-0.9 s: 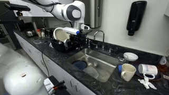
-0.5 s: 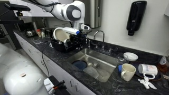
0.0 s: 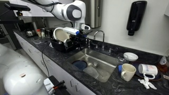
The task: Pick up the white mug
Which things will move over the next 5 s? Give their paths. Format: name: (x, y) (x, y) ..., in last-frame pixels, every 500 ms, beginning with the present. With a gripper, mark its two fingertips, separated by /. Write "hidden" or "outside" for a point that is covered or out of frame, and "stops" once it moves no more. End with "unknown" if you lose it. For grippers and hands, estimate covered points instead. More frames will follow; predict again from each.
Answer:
cream white mug: (128, 72) (128, 72) (128, 72) (128, 72) (128, 72) (128, 72) (128, 72) (128, 72) (128, 71) (127, 70) (124, 72)
gripper: (81, 50)/(75, 47) (90, 59)/(84, 53) (100, 64)/(92, 58) (103, 67)/(94, 61) (117, 68)/(106, 62) (123, 72)/(112, 65) (125, 76)/(114, 69) (125, 79)/(117, 73) (125, 77)/(123, 76) (125, 75)/(123, 74) (122, 74)/(120, 73)

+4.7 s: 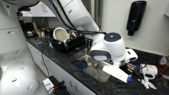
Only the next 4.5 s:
cream white mug: (126, 70) (123, 72) (120, 75) (117, 77) (114, 79) (112, 80) (112, 80) (112, 80) (114, 82) (115, 84)
crumpled white tissue: (147, 83) (147, 83) (147, 83) (147, 83) (147, 83) (147, 83) (147, 83) (149, 84) (155, 84) (160, 85)
gripper: (125, 75)/(123, 74) (120, 76)/(118, 75) (113, 80)/(111, 78) (108, 78)/(106, 77) (105, 76)/(104, 74) (106, 74)/(104, 73) (106, 73)/(105, 71) (106, 69)/(104, 68) (107, 67)/(105, 65) (106, 71)/(101, 67)

